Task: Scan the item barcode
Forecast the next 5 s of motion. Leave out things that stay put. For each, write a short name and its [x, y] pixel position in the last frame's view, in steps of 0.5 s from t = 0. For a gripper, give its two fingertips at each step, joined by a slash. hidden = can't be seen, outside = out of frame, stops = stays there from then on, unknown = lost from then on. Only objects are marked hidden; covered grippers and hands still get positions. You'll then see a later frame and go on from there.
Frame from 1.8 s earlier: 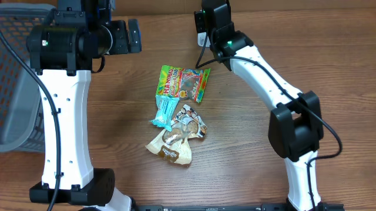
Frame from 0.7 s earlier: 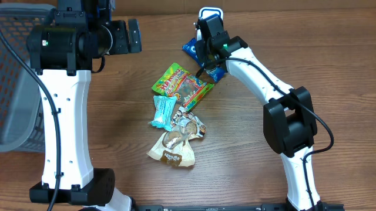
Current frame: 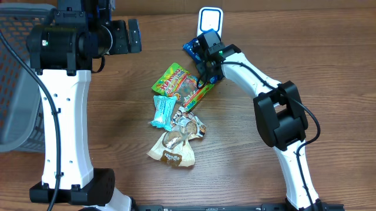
blue Oreo packet: [203, 60] [202, 29] [202, 4] [206, 2] [206, 2] [208, 7] [242, 18] [277, 43] [299, 79] [308, 93] [308, 93]
robot's right gripper: [206, 70]/[211, 67] [202, 62]/[204, 61] [202, 5]/[204, 5] [206, 12]/[208, 12] [205, 14]/[207, 13] [202, 13]/[204, 14] [232, 22]/[233, 22] [296, 53]/[297, 54] [302, 85]/[312, 92] [243, 63]/[264, 65] [184, 95]/[204, 79]

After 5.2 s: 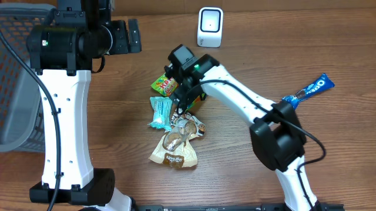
green Haribo candy bag: [182, 87] [180, 88] [179, 87] [179, 95] [197, 68] [207, 47] [213, 35] [211, 27] [207, 8] hidden [225, 3]
small teal packet: [160, 113] [160, 113] [160, 113] [156, 119] stops
robot's right gripper: [180, 103]/[197, 85] [177, 103]/[192, 86] [184, 96]/[189, 90] [184, 102]/[184, 102] [204, 64]/[204, 64] [207, 50]/[207, 50] [215, 41]/[215, 41] [213, 38]/[213, 38] [206, 19]/[206, 19] [222, 1]/[222, 1] [220, 2]/[220, 2]

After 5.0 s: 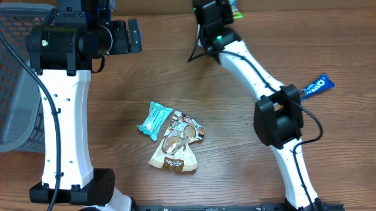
green Haribo candy bag: [225, 3] [217, 2] [216, 6] [220, 3] [221, 9] hidden hidden [314, 72] [304, 72] [302, 73] [301, 74]
robot's right gripper: [220, 2]/[220, 2] [212, 3]/[212, 3] [213, 7]/[213, 7] [217, 1]/[217, 1] [218, 11]/[218, 11] [263, 5]/[263, 5] [323, 56]/[323, 56] [307, 69]/[316, 75] [279, 54]/[289, 60] [180, 75]/[203, 80] [147, 103]/[171, 108]

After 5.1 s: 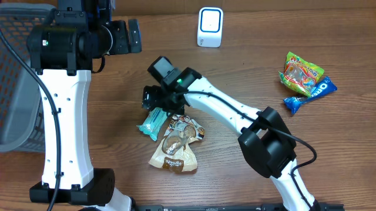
small teal packet: [154, 120] [156, 120] [166, 112] [181, 89] [203, 57] [234, 17] [232, 28] [247, 62] [258, 61] stops
robot's right gripper: [145, 105]/[169, 110] [146, 115]/[164, 118] [170, 113]/[174, 114] [184, 85]/[185, 87] [199, 51]/[200, 54] outside/[236, 2] [234, 27]/[233, 29] [249, 65]/[249, 67] [260, 62]/[260, 64] [260, 62]/[260, 64] [260, 58]/[260, 60]

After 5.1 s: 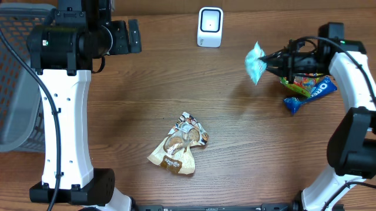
small teal packet: [256, 63] [239, 43] [228, 9] [221, 11] [214, 14] [207, 16] [239, 26] [294, 59] [320, 92] [323, 107] [323, 107]
robot's right gripper: [258, 63]/[258, 65] [239, 45]/[240, 46] [232, 10]/[234, 11] [219, 18]/[221, 19] [211, 17]/[212, 17] [211, 19]/[213, 20] [229, 20]/[230, 21] [315, 62]/[316, 63] [316, 75]/[329, 92] [274, 63]/[293, 73] [184, 117]/[208, 102]

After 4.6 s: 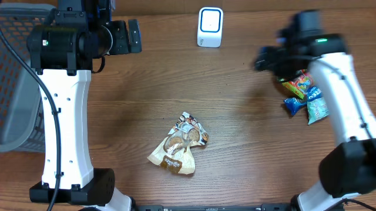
beige and brown snack bag: [179, 144] [181, 149] [184, 146] [190, 131] [195, 118] [195, 118] [195, 119] [200, 123] [202, 133] [201, 128] [200, 124]
robot's right gripper: [248, 68]/[269, 73] [181, 125]/[203, 108] [191, 144]/[197, 137] [198, 129]/[198, 129] [219, 108]/[224, 108] [199, 110]/[212, 102] [203, 119]/[216, 101] [210, 118]/[220, 104] [215, 125]/[220, 121] [211, 124]/[218, 122] [207, 118]/[220, 119]

